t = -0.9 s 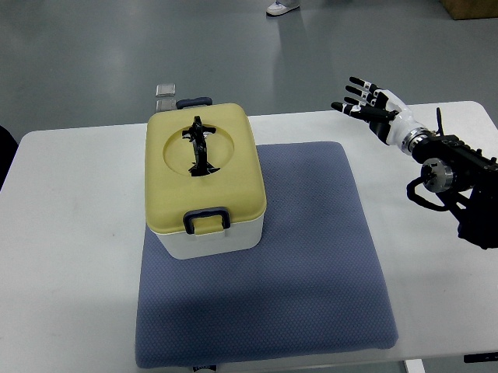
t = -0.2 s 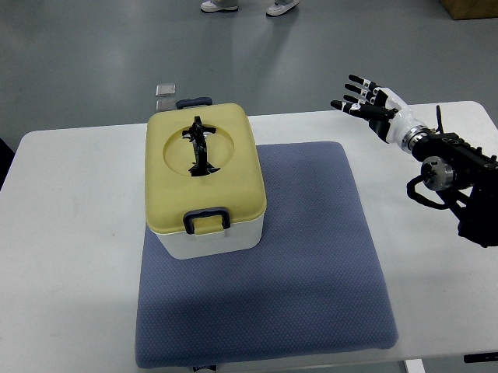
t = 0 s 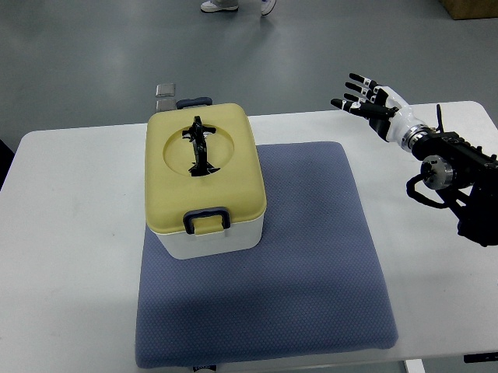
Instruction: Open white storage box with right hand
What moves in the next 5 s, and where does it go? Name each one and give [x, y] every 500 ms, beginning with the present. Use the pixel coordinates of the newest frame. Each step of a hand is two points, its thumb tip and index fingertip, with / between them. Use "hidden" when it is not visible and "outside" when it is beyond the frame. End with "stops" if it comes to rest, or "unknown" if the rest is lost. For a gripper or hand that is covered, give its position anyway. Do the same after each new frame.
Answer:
right robot hand: [331, 102]/[350, 75] [332, 92]/[352, 66] [306, 55]/[319, 11] [261, 46]/[263, 0] [224, 94]/[177, 47] [216, 121]/[155, 86] [213, 140]/[152, 121] [211, 152]/[157, 145] [208, 151]/[163, 153] [208, 152]/[170, 160] [205, 140]/[185, 147]

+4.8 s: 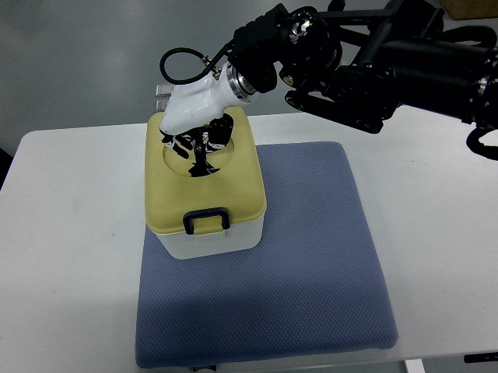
yellow box lid: [204, 169] [192, 158] [209, 117] [246, 57] [339, 92] [347, 136] [330, 162] [322, 176] [325, 178] stops
right robot hand: [207, 149]/[187, 157] [201, 127]/[181, 132] [226, 83]/[207, 85] [271, 25]/[254, 24] [353, 63]/[338, 59] [364, 111]/[348, 106] [346, 139]/[331, 136] [340, 157]/[317, 147] [338, 145]/[305, 119] [320, 85]/[309, 46] [345, 51]/[362, 24]

